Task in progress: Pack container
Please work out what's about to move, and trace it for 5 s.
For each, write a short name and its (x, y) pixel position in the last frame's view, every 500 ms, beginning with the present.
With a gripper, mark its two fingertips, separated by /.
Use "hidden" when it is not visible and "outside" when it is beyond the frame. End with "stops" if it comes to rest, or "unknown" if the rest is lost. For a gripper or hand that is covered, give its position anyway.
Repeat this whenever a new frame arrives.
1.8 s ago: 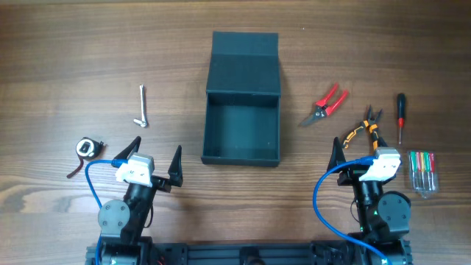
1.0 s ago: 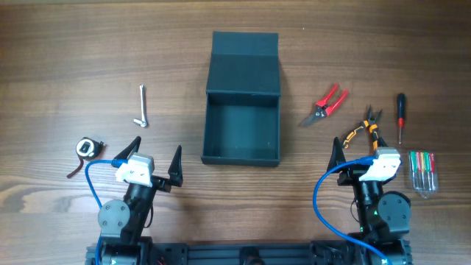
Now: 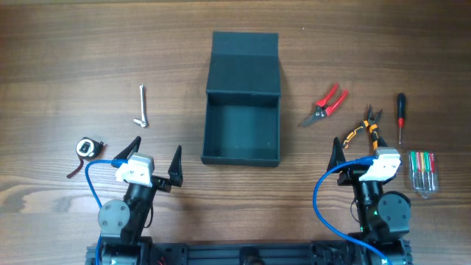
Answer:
robot's left gripper: (140, 138)/(179, 147) (140, 138)/(179, 147) (141, 138)/(179, 147) (135, 133)/(173, 136) (141, 121)/(178, 117) stops
robot's right gripper: (337, 139)/(376, 139) (337, 139)/(376, 139) (336, 139)/(375, 139) (336, 133)/(376, 134) (341, 79)/(384, 89) (324, 69)/(356, 89) (316, 73)/(346, 92) (311, 79)/(339, 96) (306, 83)/(333, 98) (314, 89)/(326, 96) (318, 93)/(320, 94)

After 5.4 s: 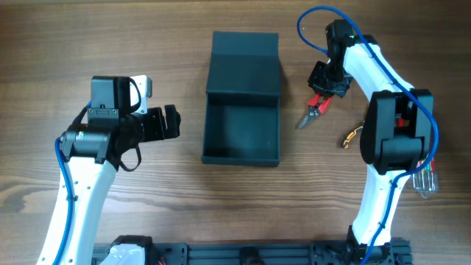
red-handled pruning shears: (319, 105) (315, 97) (270, 107) (242, 121) (242, 125) (244, 132) (244, 137) stops
robot's left gripper: (142, 123)/(179, 119) (142, 123)/(179, 119) (142, 123)/(179, 119) (137, 126)/(174, 123) (93, 137)/(133, 126) stops
robot's right gripper: (318, 93)/(320, 94) (320, 66)/(323, 67) (241, 111)/(242, 109) (226, 126)/(226, 124) (225, 124)/(226, 122) (235, 136)/(235, 133) (228, 145)/(236, 112) (339, 56)/(383, 67) (343, 103)/(377, 123) (334, 116)/(363, 134) (339, 115)/(368, 134)

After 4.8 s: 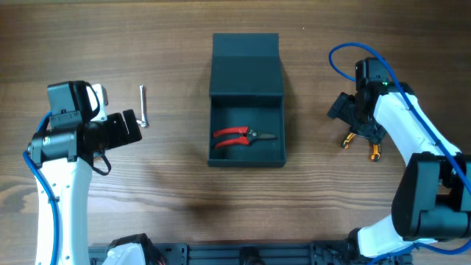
orange and black pliers: (366, 133) (366, 133) (366, 133) (366, 133) (367, 132) (353, 112) (305, 106) (257, 123) (250, 120) (252, 116) (252, 116)
robot's right gripper: (338, 116)/(367, 135) (337, 123)/(365, 142) (341, 120)/(368, 140) (352, 126)/(363, 135) (356, 130)/(358, 131) (340, 116)/(343, 117) (287, 110)/(289, 108) (243, 124)/(245, 121) (238, 121)/(240, 118) (252, 119)/(254, 117) (252, 119)/(253, 117)

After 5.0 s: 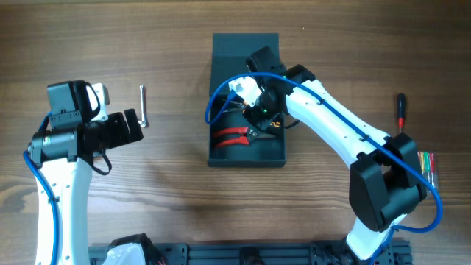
robot's right gripper: (252, 119)/(253, 117) (247, 126)/(249, 124) (241, 132)/(251, 122) (240, 143)/(263, 120) (373, 52)/(419, 61) (408, 86)/(446, 99) (386, 102)/(420, 110) (380, 111)/(412, 117) (387, 105)/(421, 113) (384, 98)/(416, 106) (383, 97)/(414, 104)

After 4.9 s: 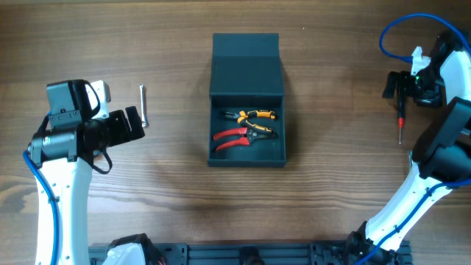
black and red screwdriver: (401, 117) (401, 117) (401, 117) (401, 117) (397, 116) (364, 98) (290, 90) (258, 117) (251, 127) (243, 158) (242, 158)
robot's right gripper: (384, 96)/(416, 103) (380, 101)/(412, 107) (379, 105)/(410, 110) (388, 107)/(404, 110) (394, 108)/(397, 109) (361, 96)/(365, 96) (260, 91)/(262, 86) (246, 121)/(247, 117) (241, 130)/(242, 126) (237, 147)/(247, 116) (326, 61)/(373, 57)

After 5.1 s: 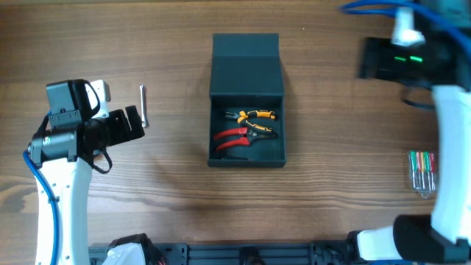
clear pack of small screwdrivers: (423, 173) (423, 173) (423, 173) (423, 173) (423, 173) (423, 173) (423, 173) (421, 172) (418, 172) (417, 170) (416, 151)
robot's right gripper: (367, 63)/(415, 72) (417, 135)/(457, 165) (418, 145)/(453, 171) (423, 136)/(463, 149) (406, 159)/(442, 164) (399, 165)/(434, 166) (401, 163)/(436, 164) (398, 164)/(428, 165) (401, 162)/(424, 163) (402, 160)/(425, 162) (404, 135)/(426, 141)

